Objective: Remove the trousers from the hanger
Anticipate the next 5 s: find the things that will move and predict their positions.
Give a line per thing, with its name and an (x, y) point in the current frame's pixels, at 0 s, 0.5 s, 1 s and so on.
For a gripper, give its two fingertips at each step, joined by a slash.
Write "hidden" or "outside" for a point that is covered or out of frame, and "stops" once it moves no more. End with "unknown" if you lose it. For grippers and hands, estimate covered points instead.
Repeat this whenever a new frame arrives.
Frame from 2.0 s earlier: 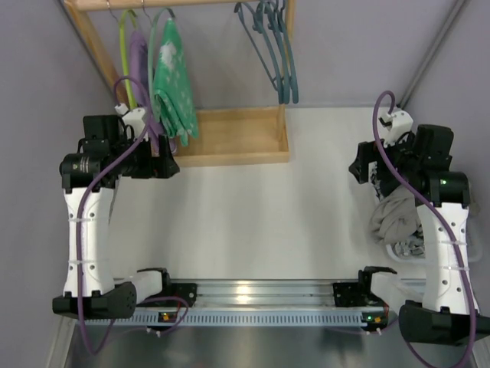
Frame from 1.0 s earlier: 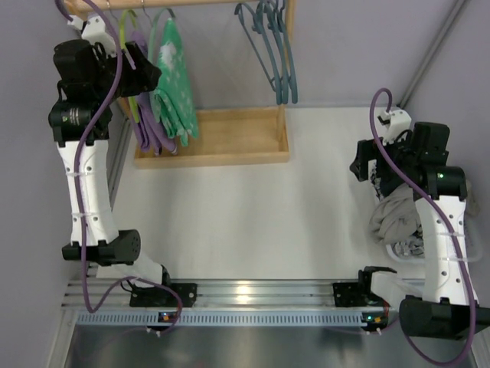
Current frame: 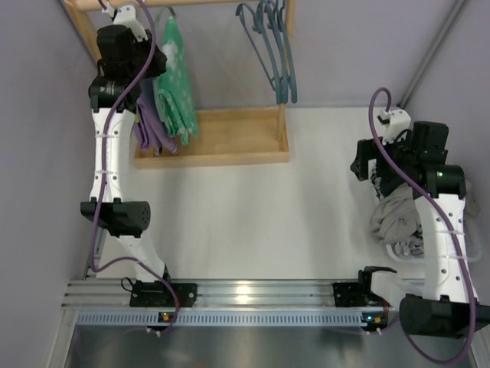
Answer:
green tie-dye trousers: (175, 85) (178, 85) (183, 81) (187, 94) (194, 125) (184, 141) (184, 154) (189, 154) stops
mint green hanger: (158, 60) (161, 60) (165, 57) (168, 69) (169, 103) (164, 124) (170, 139) (175, 138) stops
robot's left gripper: (159, 58)/(165, 57) (163, 56)/(167, 55) (166, 47)/(170, 46) (168, 71)/(172, 71) (171, 102)/(175, 101) (166, 115)/(169, 114) (173, 122)/(176, 120) (178, 120)/(181, 118) stops
robot's right gripper: (352, 168)/(380, 161) (354, 162)/(383, 155) (354, 155)/(383, 146) (342, 148)/(369, 135) (300, 138)/(324, 116) (211, 167)/(232, 139) (192, 189)/(213, 161) (184, 183)/(206, 155) (179, 172)/(202, 147) (182, 164)/(203, 142) (186, 164)/(208, 141)

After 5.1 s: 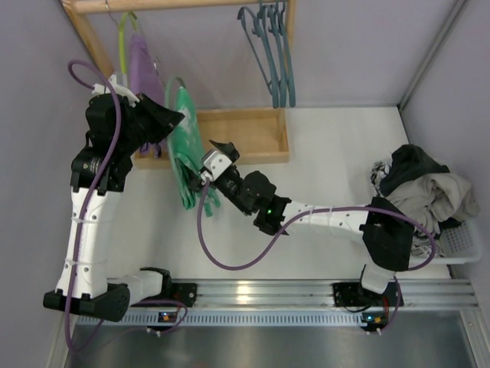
green tie-dye trousers: (191, 153) (191, 153) (191, 153) (192, 153) (192, 153) (192, 150) (208, 162) (210, 155) (253, 125) (357, 112) (432, 179)
mint green hanger: (175, 136) (175, 136) (175, 136) (176, 136) (176, 136) (175, 134) (183, 140) (184, 155) (186, 170) (186, 172) (186, 168)
robot's left gripper: (179, 117)/(181, 115) (179, 117)/(182, 115) (179, 117)/(182, 115) (180, 117)/(182, 115) (181, 117)/(183, 115) (181, 116)/(183, 114) (188, 131)/(190, 129) (190, 153)/(192, 152) (191, 166)/(194, 165) (191, 166)/(194, 165) (192, 161)/(195, 160)
robot's right gripper: (186, 164)/(209, 141) (187, 164)/(211, 141) (187, 165)/(212, 141) (189, 164)/(213, 141) (189, 164)/(214, 141) (188, 151)/(199, 142) (208, 146)/(209, 146) (215, 130)/(216, 129) (241, 101)/(242, 100) (402, 82)/(403, 82) (478, 152)/(479, 152)

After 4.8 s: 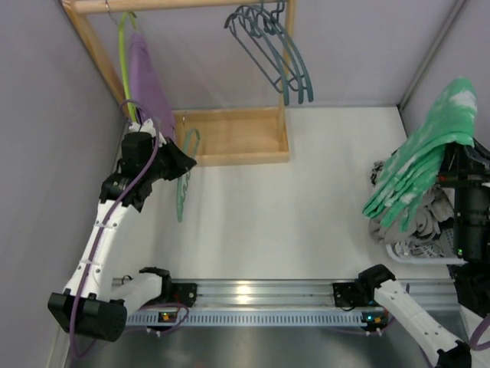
green tie-dye trousers: (423, 159) (440, 198) (442, 205) (430, 192) (426, 195) stops
mint green hanger: (186, 171) (185, 165) (182, 160) (180, 143) (180, 106) (181, 67) (208, 59) (235, 59) stops
robot's left gripper: (192, 164)/(195, 163) (191, 156)/(194, 155) (190, 154)/(192, 153) (185, 145)/(188, 145) (186, 110)/(189, 110) (187, 59)/(190, 58) (213, 47)/(217, 46) (244, 51)/(248, 51) (238, 51)/(248, 50) (188, 59)/(211, 58) (100, 72)/(129, 62)
robot's right gripper: (455, 128)/(456, 128) outside (465, 170)/(466, 170) (420, 151)/(423, 151) (401, 153)/(437, 153) (415, 133)/(457, 134) (422, 123)/(467, 127) (427, 124)/(473, 129) (427, 125)/(473, 130) (420, 126)/(465, 131) (414, 129)/(457, 133)

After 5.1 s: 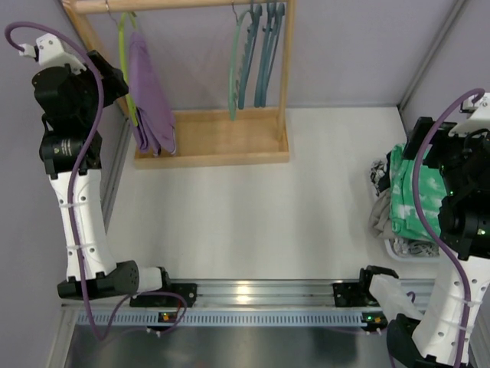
mint green hanger: (238, 61) (228, 58) (234, 59) (233, 59) (234, 59) (234, 59) (239, 59) (243, 57) (240, 57) (242, 56) (247, 55)
purple trousers: (150, 100) (150, 100) (150, 100) (148, 102) (149, 103) (157, 103) (162, 115) (167, 143) (165, 154) (165, 154) (162, 147)
lime green hanger: (126, 66) (126, 66) (125, 66) (122, 65) (122, 62) (126, 65) (130, 80) (134, 109) (134, 120) (134, 120) (132, 113)
robot's left gripper: (92, 83)/(120, 72) (101, 80)/(126, 71) (119, 83)/(134, 77) (124, 72)/(127, 70) (128, 65)/(130, 63) (135, 63)/(138, 62) (140, 95)/(143, 94) (144, 120)/(147, 118) (145, 129)/(148, 127) (146, 128)/(148, 127) (144, 119)/(146, 117)
robot's right gripper: (412, 131)/(454, 136) (409, 135)/(451, 139) (407, 136)/(449, 140) (407, 136)/(448, 140) (406, 137)/(447, 141) (402, 137)/(442, 140) (383, 129)/(419, 127) (307, 130)/(334, 116) (201, 185)/(220, 153) (164, 196)/(183, 165) (162, 211)/(177, 181)

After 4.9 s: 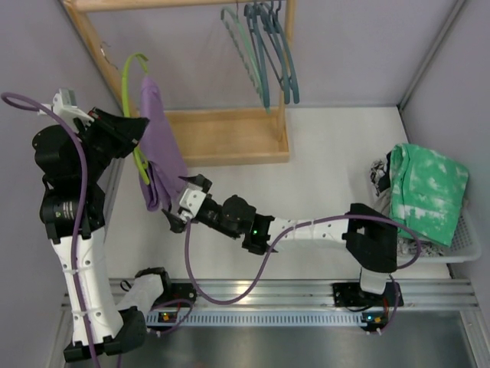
purple trousers: (162, 148) (164, 142) (166, 140) (169, 138) (172, 137) (177, 145) (178, 142) (189, 119) (250, 124) (349, 166) (421, 179)
lime green hanger: (132, 113) (131, 107) (132, 106) (134, 106) (137, 108) (145, 121) (153, 141) (157, 159) (163, 166) stops
robot's left gripper: (144, 120)/(146, 119) (142, 114)/(144, 112) (144, 112)/(146, 111) (145, 112)/(147, 110) (148, 114)/(149, 112) (155, 127)/(157, 125) (163, 144)/(164, 142) (167, 160)/(168, 159) (169, 169)/(171, 168) stops
robot's right gripper: (162, 208)/(178, 178) (160, 207)/(176, 180) (166, 192)/(184, 168) (172, 164)/(193, 143) (175, 145)/(185, 135) (184, 133)/(185, 132) (181, 107)/(183, 105) (192, 80)/(194, 79) (276, 57)/(278, 55) (370, 115)/(372, 114) (479, 144)/(483, 144)

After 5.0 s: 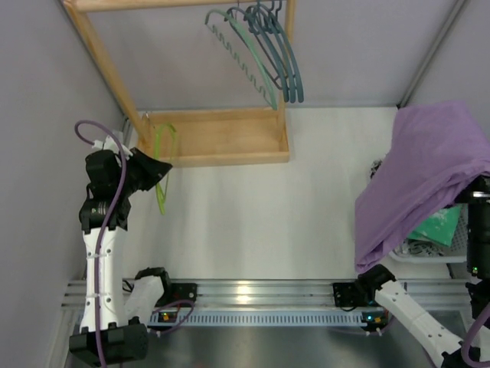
purple trousers: (420, 176) (436, 211) (430, 188) (425, 186) (421, 194) (419, 197) stops
lime green hanger: (163, 164) (160, 159) (158, 150) (160, 134) (178, 109) (196, 73) (197, 60) (204, 58) (210, 58) (227, 58) (239, 52)
robot's left gripper: (169, 167)/(170, 166) (167, 162)/(169, 161) (165, 155)/(167, 154) (164, 144)/(166, 142) (194, 122)/(196, 122) (197, 78)/(200, 78) (202, 65)/(205, 64) (214, 65)/(217, 65) (218, 66)/(221, 66) (213, 78)/(230, 73) (182, 94)/(210, 88)
robot's right gripper: (471, 142)/(474, 142) outside (467, 137)/(469, 136) (451, 133)/(453, 132) (427, 165)/(452, 155) (428, 148)/(467, 137) (433, 136)/(477, 128) (425, 138)/(469, 132) (421, 137)/(464, 131) (419, 136)/(462, 130) (414, 135)/(457, 129)

